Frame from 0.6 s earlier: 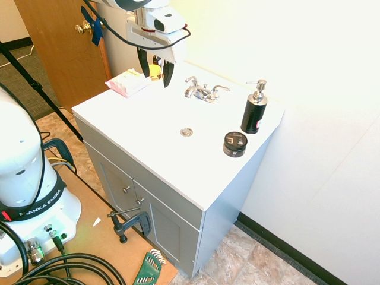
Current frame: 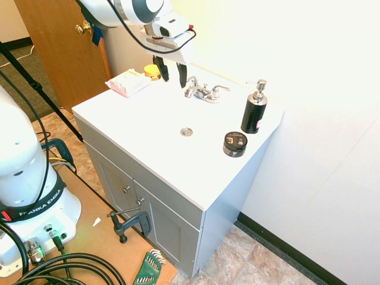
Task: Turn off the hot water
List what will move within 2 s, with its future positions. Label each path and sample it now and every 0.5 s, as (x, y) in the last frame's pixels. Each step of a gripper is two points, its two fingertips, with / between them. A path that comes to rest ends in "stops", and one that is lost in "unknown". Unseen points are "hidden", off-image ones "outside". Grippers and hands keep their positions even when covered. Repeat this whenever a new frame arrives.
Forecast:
gripper: (182, 85)/(166, 78) (203, 86)/(190, 83) (202, 85)/(190, 81) (203, 82)/(191, 78) (198, 78)/(186, 74)

